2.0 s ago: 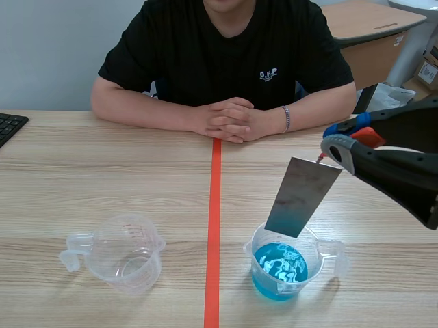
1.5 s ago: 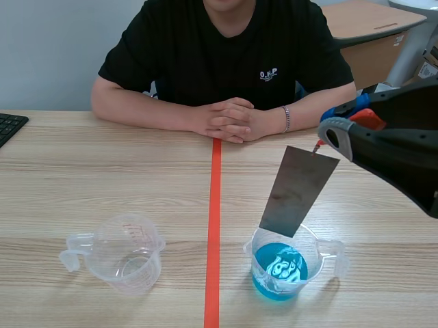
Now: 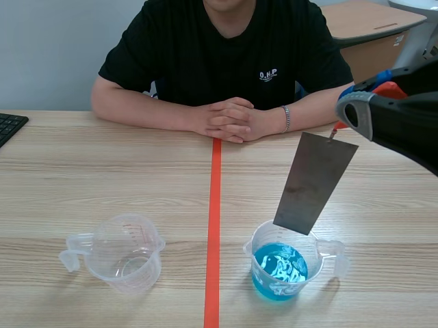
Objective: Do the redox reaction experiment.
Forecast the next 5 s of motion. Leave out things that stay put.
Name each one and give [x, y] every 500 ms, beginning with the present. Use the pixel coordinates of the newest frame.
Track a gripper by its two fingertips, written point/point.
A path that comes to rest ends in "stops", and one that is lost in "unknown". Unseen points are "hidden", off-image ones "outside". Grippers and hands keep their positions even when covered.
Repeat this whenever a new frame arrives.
robot's left gripper: outside [41, 205]/[41, 205] [131, 201]/[131, 201] [208, 204]/[208, 204] [244, 209]/[244, 209] [247, 208]/[247, 208] [247, 208]/[247, 208] [245, 209]/[245, 209] [182, 228]/[182, 228] [108, 241]/[108, 241] outside

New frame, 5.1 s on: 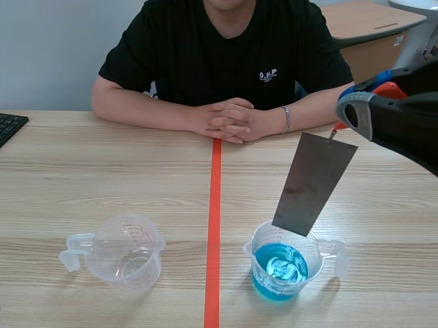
metal plate with red tag: [315, 180] [315, 182] [309, 165] [302, 148] [249, 141] [183, 145] [133, 156] [99, 170] [96, 185] [108, 194] [118, 210]
robot's right gripper: [346, 107]/[347, 104] [346, 108]/[347, 106] [346, 108]/[347, 106] [342, 67]/[343, 65] [266, 52]/[267, 50] [178, 43]/[180, 41] [106, 58]/[108, 56] [51, 89]/[53, 87] [39, 101]/[41, 99] [71, 127]/[73, 125] [85, 158]/[86, 156]

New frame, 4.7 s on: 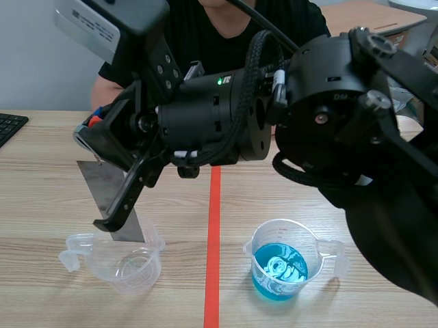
metal plate with red tag: [113, 197] [121, 218] [123, 221] [125, 224] [109, 249] [106, 273] stops
robot's left gripper: outside outside outside outside outside outside outside outside outside outside/[32, 224] [64, 162]/[109, 196]
robot's right gripper: [82, 134]/[83, 132] [92, 171]/[93, 169] [106, 179]/[107, 178] [100, 189]/[109, 173] [55, 235]/[93, 159] [25, 233]/[86, 151] [136, 173]/[193, 105] [227, 189]/[283, 120] [273, 201]/[333, 133] [293, 180]/[360, 117] [296, 179]/[364, 118]

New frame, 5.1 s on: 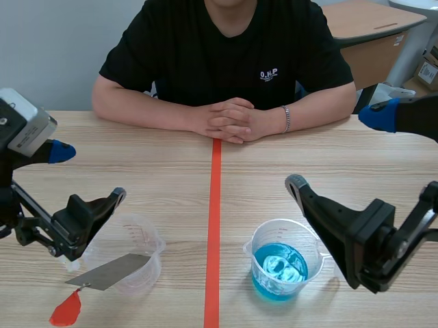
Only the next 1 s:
robot's left gripper: [71, 156]/[116, 189] [92, 142]/[137, 173] [111, 132]/[156, 170]

